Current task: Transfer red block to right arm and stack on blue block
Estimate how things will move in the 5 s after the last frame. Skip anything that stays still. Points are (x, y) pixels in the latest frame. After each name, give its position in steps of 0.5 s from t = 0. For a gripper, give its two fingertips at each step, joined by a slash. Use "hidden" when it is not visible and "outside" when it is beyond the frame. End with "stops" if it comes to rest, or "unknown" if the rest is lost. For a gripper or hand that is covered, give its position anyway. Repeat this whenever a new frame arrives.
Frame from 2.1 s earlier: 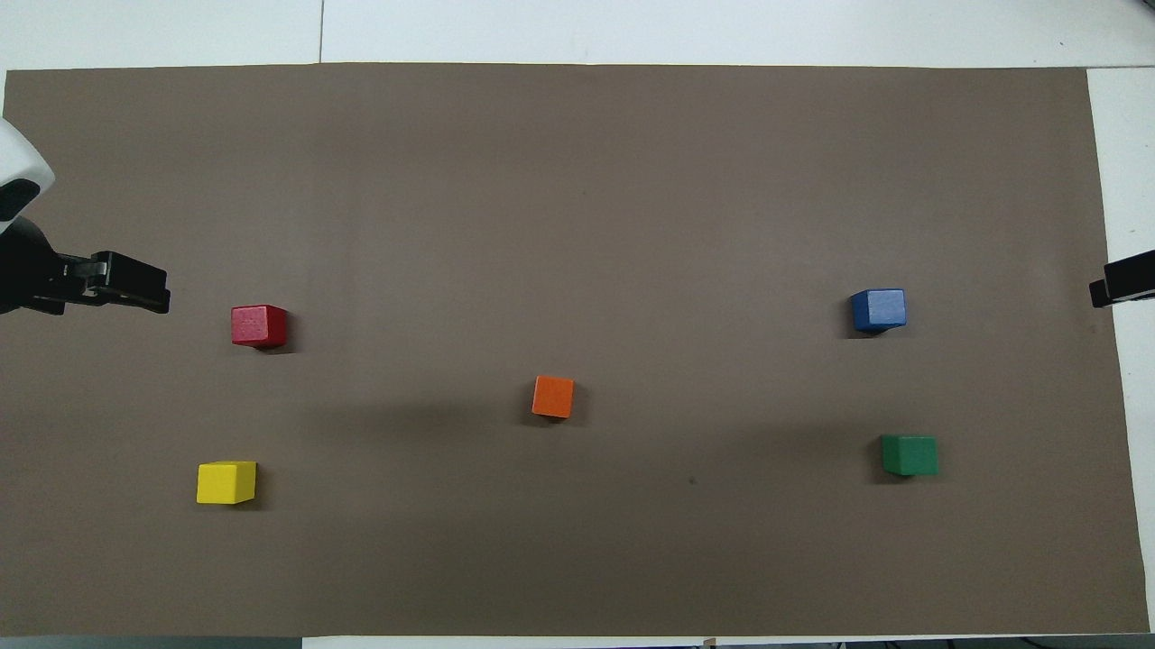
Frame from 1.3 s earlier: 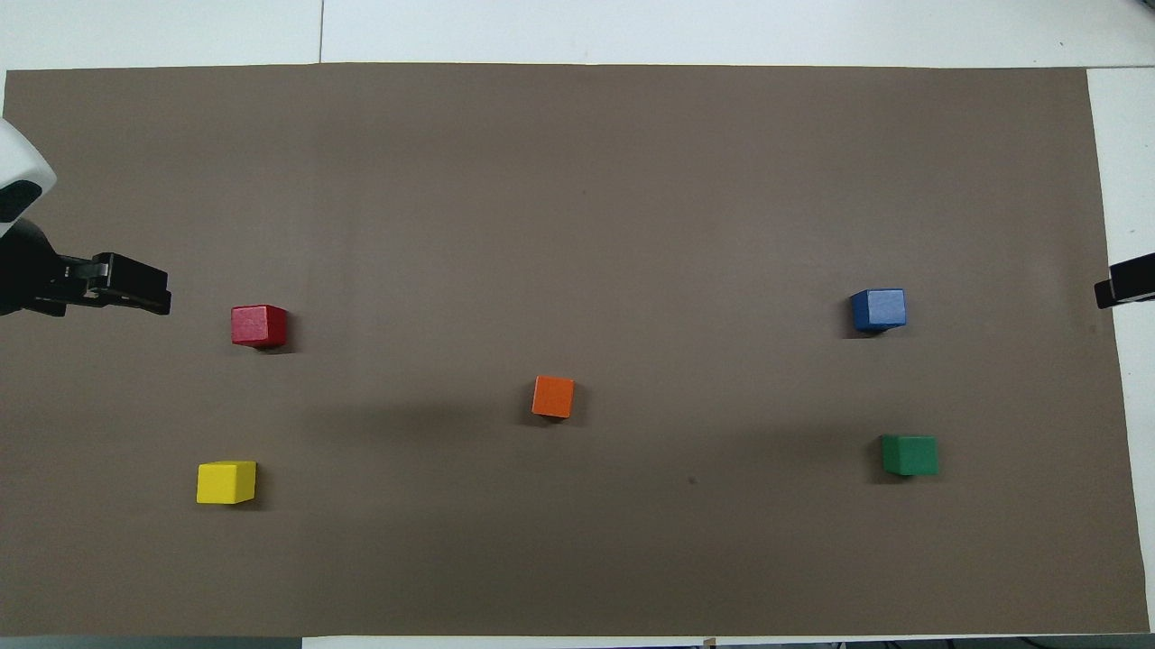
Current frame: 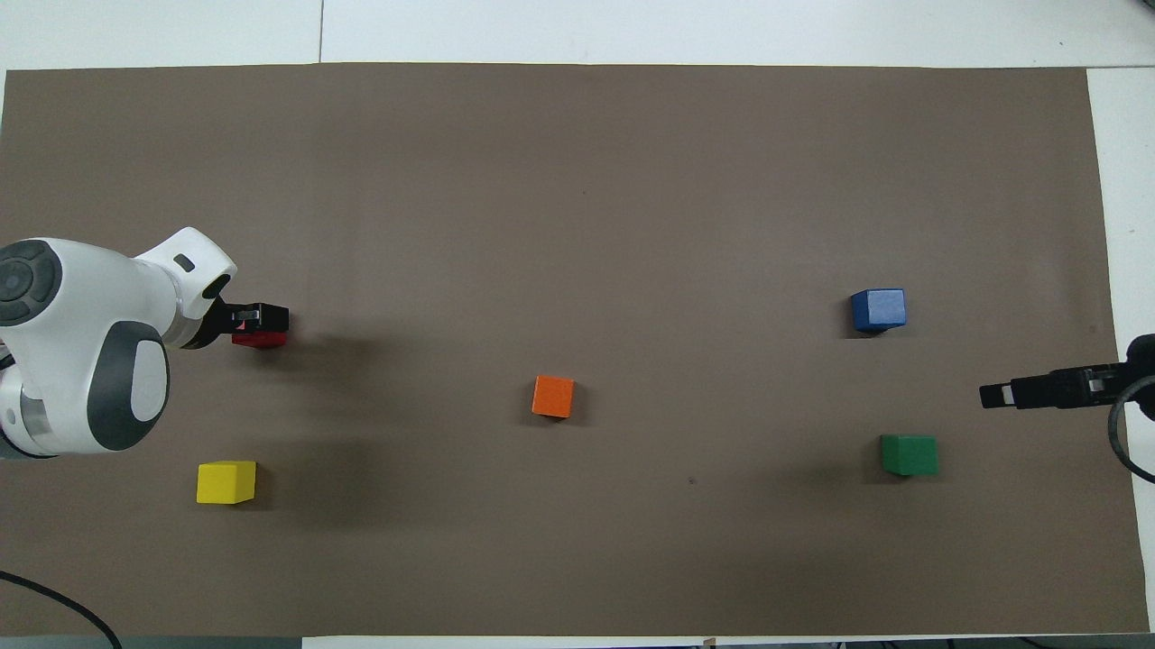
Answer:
red block: (260, 326) (260, 326) (263, 331) (384, 397) (567, 426) (616, 417) (627, 413) (625, 422) (623, 425) (619, 425) (610, 424)
robot's left gripper: (272, 319)/(205, 324) (276, 327)/(235, 330) (287, 328)/(247, 346) (390, 371)/(360, 421) (610, 392)/(606, 453) (628, 365)/(635, 426) (632, 379)/(639, 439) (630, 393)/(638, 452) (622, 392)/(631, 450) (621, 392)/(631, 452) (540, 337)/(558, 440)
robot's right gripper: (1043, 389)/(988, 395) (943, 362)/(925, 376) (870, 345)/(887, 361) (759, 374)/(807, 383) (717, 408)/(789, 403) (679, 443)/(759, 428) (636, 424)/(707, 408) (583, 422)/(653, 408) (586, 422)/(633, 413) stops

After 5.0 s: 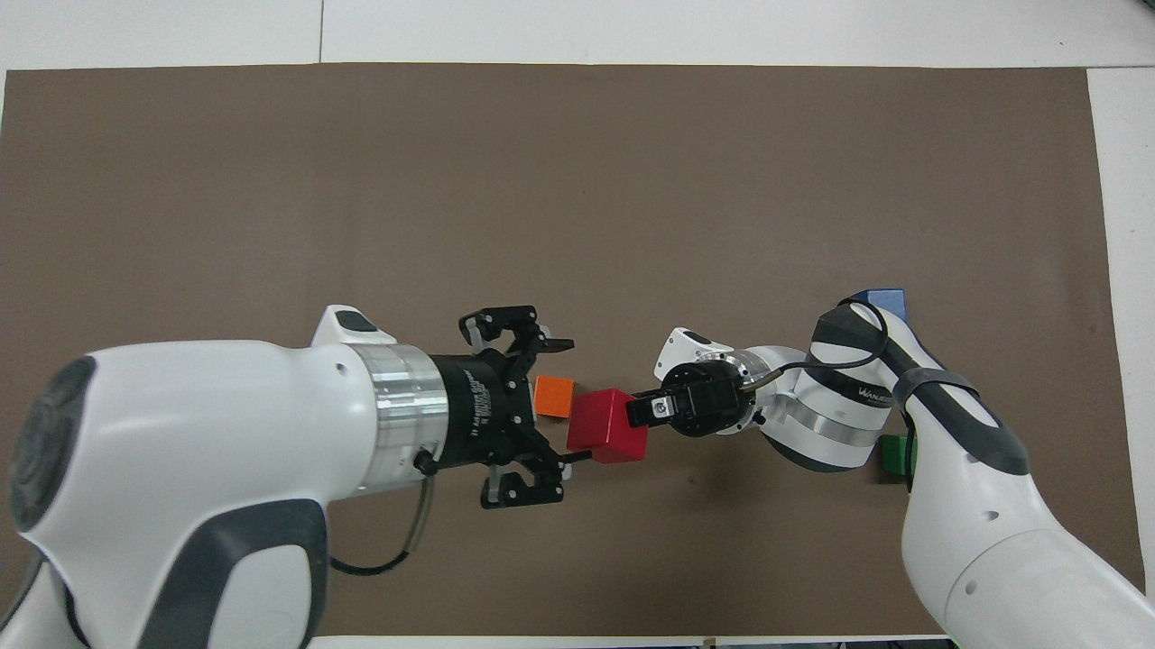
red block: (606, 425) (670, 398) (750, 386) (856, 400) (920, 386) (942, 354) (930, 323) (916, 316) (906, 320) stops
robot's left gripper: (553, 342)/(571, 445) (365, 280)/(349, 376) (251, 314)/(169, 357) (186, 313)/(86, 318) (205, 328)/(106, 328) (194, 302)/(95, 303) (193, 303)/(93, 303) (179, 305)/(75, 306) stops
robot's right gripper: (588, 423)/(631, 415) (644, 401)/(683, 387) (764, 391)/(787, 374) (854, 403)/(836, 402) (945, 362)/(905, 372) (962, 328)/(918, 336) (949, 313)/(907, 316) (930, 307)/(890, 310) (925, 304)/(887, 308) stops

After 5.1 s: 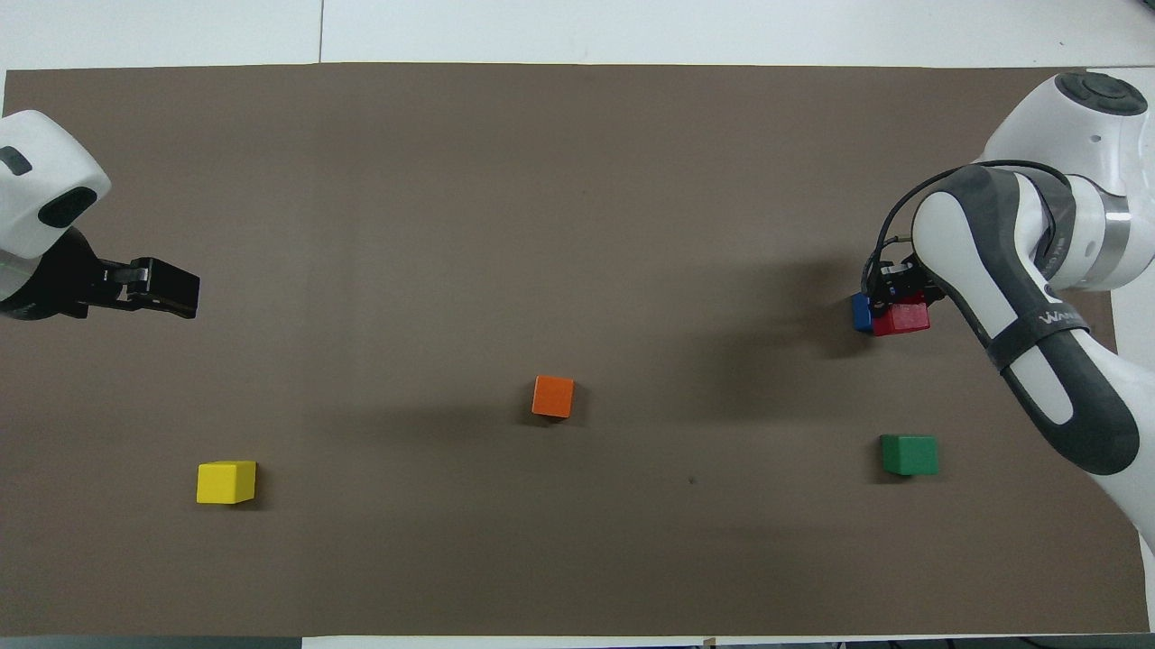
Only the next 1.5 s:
robot's right gripper: (915, 304)/(876, 308) (923, 300)/(862, 306) (1014, 245)/(937, 260) (1139, 230)/(1039, 257)

